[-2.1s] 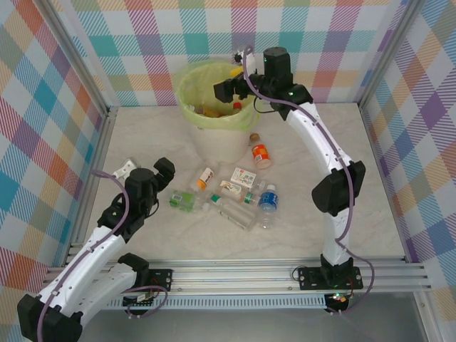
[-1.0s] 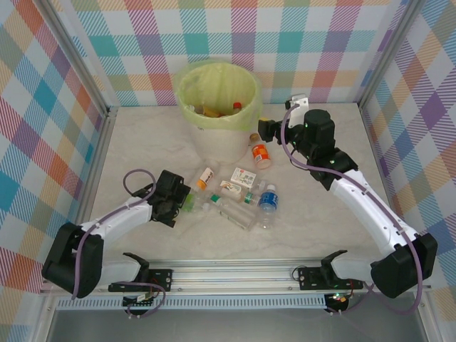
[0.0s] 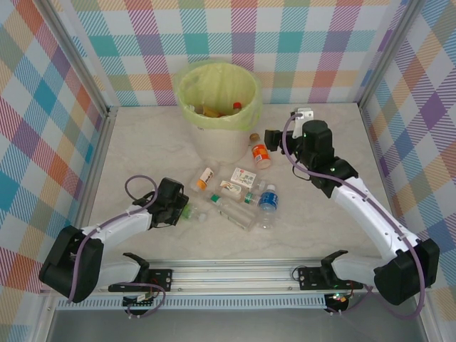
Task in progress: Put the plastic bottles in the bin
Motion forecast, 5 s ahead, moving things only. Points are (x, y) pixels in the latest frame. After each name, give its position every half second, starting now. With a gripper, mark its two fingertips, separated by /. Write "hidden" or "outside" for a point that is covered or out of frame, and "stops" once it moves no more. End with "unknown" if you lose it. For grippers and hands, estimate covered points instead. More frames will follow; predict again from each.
green-label plastic bottle: (185, 210) (175, 172) (181, 120) (194, 84) (209, 80) (219, 106) (224, 108) stops
orange-label bottle with gold cap: (260, 152) (260, 152) (260, 152) (260, 152) (260, 152) (260, 152) (260, 152) (260, 152) (260, 152) (260, 152) (269, 146)
robot's left gripper: (172, 210)/(178, 198) (160, 177)/(168, 167) (165, 103)/(177, 96) (180, 71)/(194, 67) (198, 72)/(213, 70) (206, 79)/(232, 79) (209, 84)/(236, 87) (201, 86)/(228, 84) (160, 116)/(188, 108) (133, 148)/(157, 134) (138, 155)/(160, 139)
robot's right gripper: (271, 128)/(298, 125) (278, 123)/(307, 123) (287, 120)/(316, 122) (289, 124)/(318, 127) (290, 130)/(318, 133) (288, 133)/(316, 136) (279, 139)/(306, 139) (266, 157)/(290, 156) (258, 155)/(279, 156) (254, 154)/(272, 156) (262, 156)/(275, 157)

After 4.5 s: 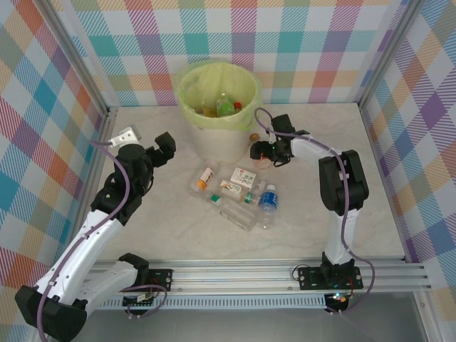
orange-label bottle with gold cap: (260, 152) (269, 146) (279, 141) (277, 119) (264, 95) (238, 73) (211, 106) stops
robot's left gripper: (133, 148)/(157, 134) (138, 154)/(160, 139) (143, 159)/(164, 143) (141, 165)/(161, 149) (139, 169)/(158, 152) (141, 173)/(161, 157) (142, 173)/(162, 158) (155, 176)/(175, 164) (169, 178)/(190, 170) (185, 175)/(207, 175) (190, 178)/(208, 181)
robot's right gripper: (254, 154)/(272, 156) (262, 156)/(275, 157) (271, 155)/(284, 157) (273, 132)/(286, 134) (254, 96)/(266, 94) (231, 87)/(244, 84) (221, 81)/(240, 76) (223, 96)/(245, 90) (248, 111)/(274, 105) (262, 119)/(289, 118) (262, 117)/(290, 117)

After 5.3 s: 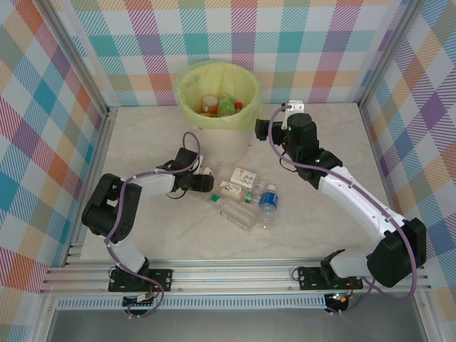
clear bottle with white and orange label: (204, 177) (198, 177) (180, 169) (165, 138) (157, 96) (174, 93) (191, 90) (209, 86) (210, 93) (212, 100) (213, 104)
robot's left gripper: (189, 178)/(206, 181) (188, 181)/(202, 183) (171, 180)/(185, 178) (147, 162)/(161, 155) (151, 110)/(165, 103) (182, 76)/(197, 75) (190, 80)/(206, 82) (191, 74)/(212, 78) (190, 81)/(215, 86) (187, 74)/(214, 76) (167, 85)/(193, 78)
robot's right gripper: (262, 118)/(290, 117) (262, 118)/(290, 118) (262, 117)/(290, 117) (262, 119)/(290, 119) (266, 122)/(294, 122) (271, 123)/(300, 123) (276, 124)/(305, 125) (277, 125)/(306, 126) (277, 125)/(306, 126) (267, 135)/(295, 131) (245, 174)/(265, 164)

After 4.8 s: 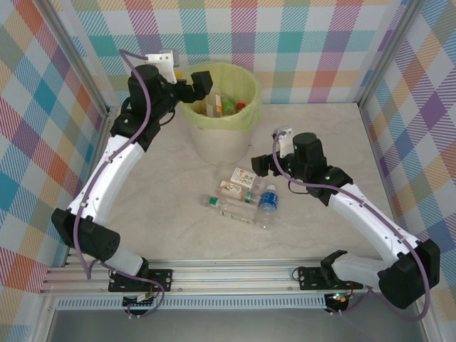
tall clear bottle with green neck band: (232, 209) (232, 209) (231, 209) (229, 210) (226, 211) (226, 205) (220, 188) (213, 170) (210, 133) (213, 85) (221, 72)
robot's left gripper: (175, 74)/(203, 71) (157, 108)/(181, 97) (144, 136)/(164, 121) (138, 149)/(158, 132) (138, 151)/(157, 134) (138, 153)/(156, 135) (139, 154)/(157, 136) (144, 158)/(162, 141) (153, 179)/(171, 163) (152, 180)/(170, 164) (159, 186)/(176, 169)
robot's right gripper: (254, 156)/(277, 147) (237, 193)/(254, 181) (228, 213)/(243, 198) (228, 219)/(242, 201) (224, 225)/(236, 207) (226, 219)/(236, 205) (218, 201)/(228, 189) (212, 185)/(223, 174) (210, 154)/(222, 142) (208, 90)/(222, 79) (219, 80)/(242, 68)

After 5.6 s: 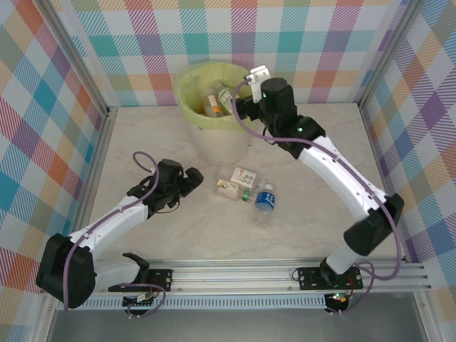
blue-label water bottle: (264, 206) (264, 206) (264, 206) (268, 199) (273, 190) (251, 142) (229, 95) (213, 86) (196, 98) stops
robot's left gripper: (176, 191)/(194, 175) (190, 193)/(208, 177) (192, 189)/(209, 173) (192, 189)/(208, 173) (191, 191)/(207, 173) (195, 195)/(211, 177) (192, 195)/(207, 177) (192, 196)/(208, 178) (200, 194)/(217, 177) (208, 197)/(223, 178) (213, 192)/(225, 175)
robot's right gripper: (239, 94)/(269, 82) (257, 158)/(284, 155) (255, 201)/(278, 206) (261, 213)/(277, 216) (263, 195)/(277, 195) (235, 137)/(248, 131) (219, 97)/(232, 88) (206, 95)/(224, 82) (224, 110)/(246, 92) (259, 141)/(286, 130) (270, 134)/(300, 127)

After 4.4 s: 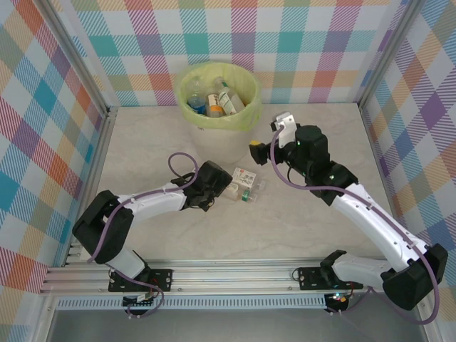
cream-label bottle with green neck band: (232, 190) (230, 192) (229, 193) (224, 195) (197, 199) (166, 172) (173, 113) (198, 83) (212, 82) (214, 107) (212, 113)
robot's left gripper: (208, 195)/(223, 177) (213, 194)/(226, 176) (212, 191)/(221, 177) (207, 191)/(214, 179) (177, 193)/(187, 181) (140, 173)/(151, 160) (147, 98)/(160, 88) (177, 63)/(194, 60) (198, 54)/(215, 54) (192, 72)/(219, 71) (184, 68)/(212, 64)
robot's right gripper: (254, 139)/(280, 126) (270, 133)/(300, 125) (270, 134)/(300, 127) (268, 135)/(298, 128) (262, 134)/(291, 128) (261, 131)/(290, 126) (262, 129)/(291, 126) (269, 130)/(299, 127) (270, 132)/(299, 130) (269, 135)/(299, 131) (256, 155)/(282, 145)

